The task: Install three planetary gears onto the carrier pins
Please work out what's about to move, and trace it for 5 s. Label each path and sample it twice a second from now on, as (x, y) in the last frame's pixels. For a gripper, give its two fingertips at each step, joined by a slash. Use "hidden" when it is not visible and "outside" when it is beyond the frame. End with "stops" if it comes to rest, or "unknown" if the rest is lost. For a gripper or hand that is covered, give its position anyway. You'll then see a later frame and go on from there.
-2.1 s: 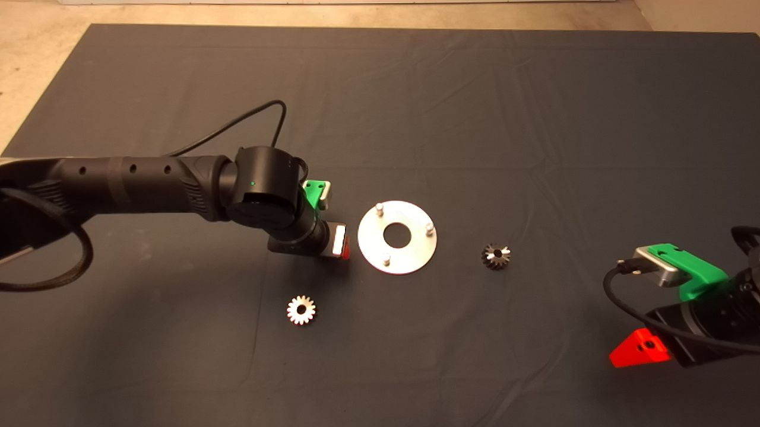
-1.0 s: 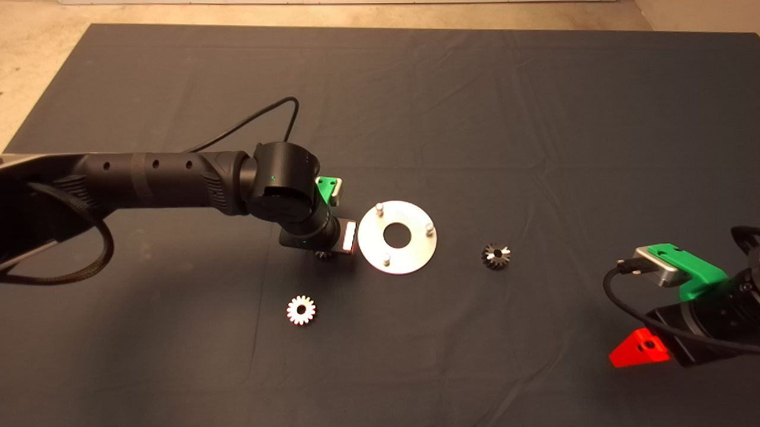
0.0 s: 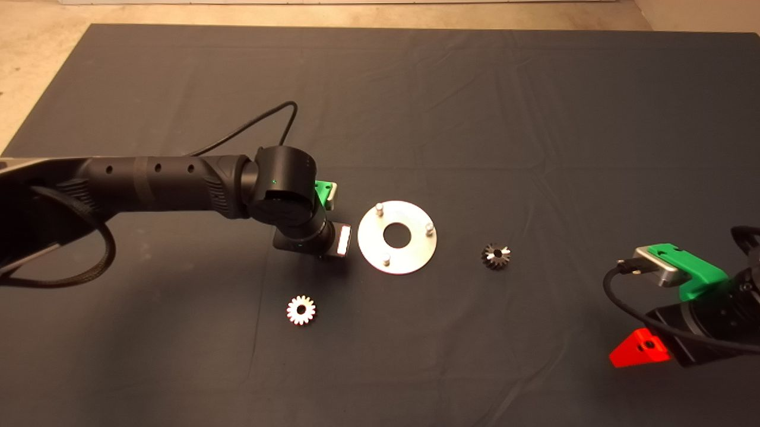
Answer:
small steel gear: (324, 247) (325, 247) (325, 247) (326, 247) (329, 241) (333, 232) (339, 222) (363, 205) (374, 200) (372, 198) (367, 197)
robot's left gripper: (308, 251)/(338, 254) (311, 251)/(336, 254) (316, 252)/(335, 253) (317, 252)/(335, 253) (318, 251)/(334, 253) (319, 250)/(335, 253) (328, 224)/(344, 229) (355, 206)/(371, 210) (364, 199)/(379, 203) (379, 200)/(394, 204) (362, 199)/(377, 203)

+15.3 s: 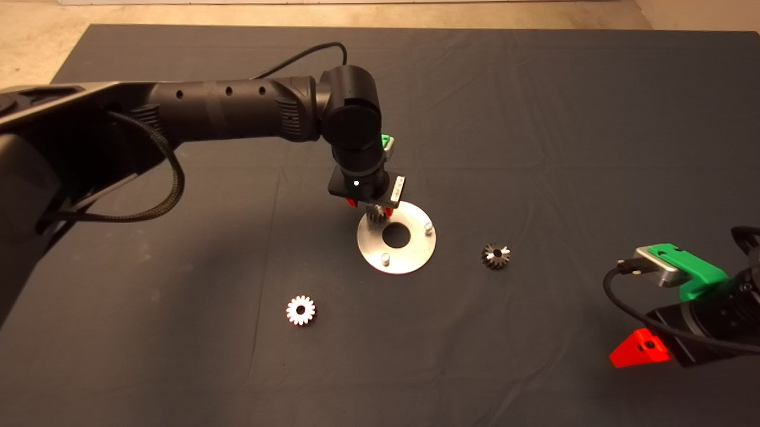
robot's left gripper: (362, 208)/(388, 213) (334, 226)/(369, 231) (228, 287)/(274, 283) (213, 326)/(263, 321) (215, 316)/(263, 314) (233, 321)/(278, 317) (266, 318)/(308, 315) (273, 310)/(313, 307) (279, 310)/(320, 313) (291, 312)/(331, 317) (283, 316)/(325, 322)
robot's right gripper: (620, 360)/(686, 348) (621, 360)/(686, 346) (596, 304)/(654, 292) (547, 286)/(598, 267) (515, 272)/(562, 250) (499, 260)/(545, 237) stops

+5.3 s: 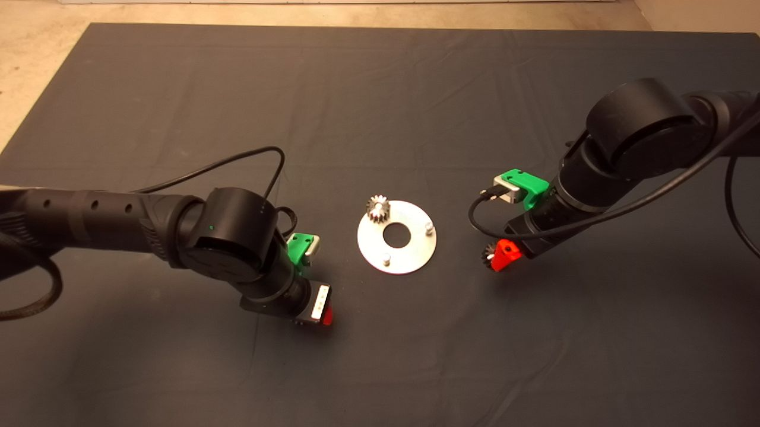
robot's left gripper: (283, 314)/(325, 320) (282, 304)/(322, 311) (282, 304)/(323, 311) (282, 306)/(322, 312) (282, 308)/(323, 314) (283, 311)/(321, 316) (285, 313)/(318, 317) (297, 313)/(327, 318) (302, 310)/(325, 314) stops

